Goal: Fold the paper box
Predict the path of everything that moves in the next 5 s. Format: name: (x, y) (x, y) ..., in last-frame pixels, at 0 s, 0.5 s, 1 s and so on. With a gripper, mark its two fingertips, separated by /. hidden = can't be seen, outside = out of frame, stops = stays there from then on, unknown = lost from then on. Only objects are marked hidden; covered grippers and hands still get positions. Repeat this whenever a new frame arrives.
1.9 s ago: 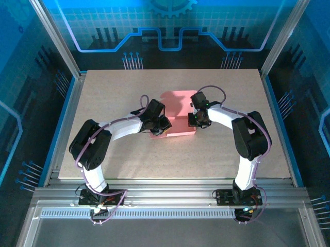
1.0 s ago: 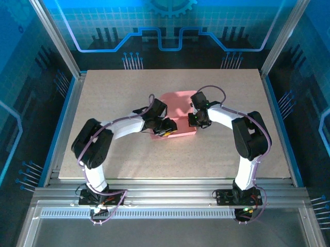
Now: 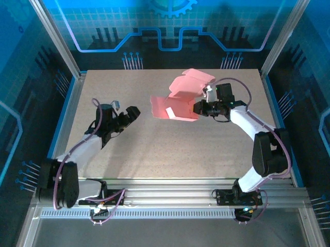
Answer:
pink paper box: (184, 97) (184, 96) (185, 100) (184, 104) (182, 106) (181, 108) (179, 111) (176, 114) (175, 114) (173, 113) (172, 113)
robot's left gripper: (129, 121)/(139, 111) (154, 114)/(159, 110) (158, 114)/(162, 111) (161, 118)/(165, 116) (165, 121)/(169, 119) (166, 121)/(169, 119) (165, 123)/(169, 121) (163, 128)/(167, 127) (162, 129)/(165, 129) (162, 127)/(163, 127) (158, 127)/(159, 127)
robot's right gripper: (192, 109)/(193, 109) (190, 111)/(191, 111) (193, 113)/(194, 113) (195, 117)/(196, 117) (195, 117)/(196, 117) (195, 118)/(196, 118) (193, 121)/(194, 121) (191, 123)/(192, 123) (190, 124)/(191, 124) (189, 124)/(190, 124) (187, 124)/(187, 124)

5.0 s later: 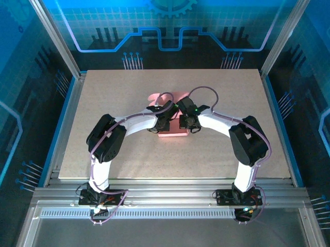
robot's left gripper: (158, 127)/(159, 127) (156, 124)/(157, 124) (153, 127)/(158, 128) (149, 124)/(159, 124) (151, 127)/(158, 126) (157, 127)/(160, 126) (158, 127)/(159, 126) (160, 127)/(161, 127) (159, 127)/(160, 127) (154, 125)/(154, 125) (152, 126)/(154, 126)

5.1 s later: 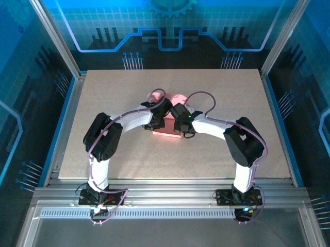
pink paper box: (169, 114) (168, 114) (167, 114) (166, 114) (167, 114) (168, 114) (171, 113) (172, 114) (172, 115) (172, 115) (176, 114)
robot's left gripper: (153, 126)/(154, 126) (154, 129)/(155, 129) (152, 130)/(153, 130) (151, 130)/(153, 130) (148, 129)/(155, 128) (144, 126)/(156, 123) (137, 124)/(153, 119) (133, 121)/(148, 115) (133, 122)/(148, 115) (133, 131)/(148, 125) (132, 134)/(147, 128)
robot's right gripper: (182, 127)/(183, 127) (182, 126)/(183, 126) (182, 126)/(182, 127) (181, 126)/(182, 127) (181, 127)/(182, 127) (182, 126)/(183, 126) (180, 126)/(187, 128) (180, 126)/(189, 127) (183, 128)/(187, 128) (187, 127)/(187, 127) (195, 124)/(196, 124)

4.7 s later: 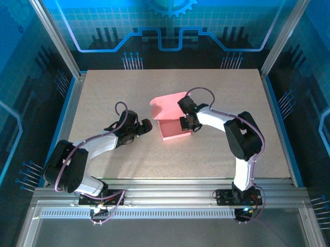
pink paper box: (172, 115) (179, 114) stops
robot's left gripper: (133, 132)/(148, 125) (132, 134)/(147, 128) (132, 134)/(147, 128) (134, 134)/(148, 128) (140, 119)/(155, 117) (159, 97)/(169, 103) (158, 98)/(164, 102) (160, 101)/(163, 103) (162, 102)/(165, 104) (163, 104)/(165, 105) (164, 105)/(164, 105)
robot's right gripper: (188, 126)/(189, 125) (196, 124)/(196, 124) (193, 123)/(200, 122) (193, 122)/(199, 121) (192, 113)/(203, 110) (194, 111)/(202, 105) (193, 113)/(202, 107) (194, 114)/(202, 108) (194, 114)/(203, 108) (195, 114)/(203, 108) (196, 112)/(205, 106)

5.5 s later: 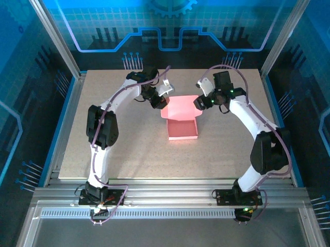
pink paper box: (181, 116) (181, 120) (180, 123) (179, 125) (179, 125) (178, 126) (179, 120) (179, 115) stops
robot's left gripper: (165, 107)/(165, 107) (165, 111)/(165, 111) (164, 112)/(164, 112) (164, 112)/(164, 112) (164, 112)/(164, 112) (163, 112)/(163, 112) (164, 109)/(165, 110) (166, 100)/(166, 100) (166, 100)/(166, 100) (168, 103)/(168, 103) (168, 105)/(168, 105)
robot's right gripper: (196, 103)/(204, 97) (195, 109)/(201, 103) (196, 114)/(199, 109) (198, 116)/(199, 114) (198, 117)/(198, 116) (198, 117)/(198, 117) (198, 112)/(198, 112) (197, 108)/(198, 108) (196, 107)/(197, 107) stops

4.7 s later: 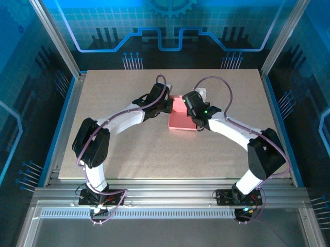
pink paper box: (183, 113) (181, 114) (180, 116) (181, 117) (182, 118) (184, 119) stops
robot's left gripper: (169, 103)/(169, 103) (167, 105)/(168, 105) (168, 108)/(168, 108) (168, 111)/(168, 111) (167, 112)/(167, 112) (169, 112)/(169, 112) (170, 113)/(170, 113) (170, 114)/(170, 114) (171, 119)/(171, 119) (170, 122)/(172, 123) (164, 123)/(177, 130)
robot's right gripper: (198, 105)/(198, 106) (196, 107)/(196, 107) (195, 111)/(196, 111) (195, 114)/(195, 114) (194, 114)/(195, 114) (191, 119)/(196, 119) (186, 126)/(200, 125) (197, 125)/(213, 122) (197, 104)/(211, 104) (189, 112)/(203, 113) (188, 113)/(201, 114)

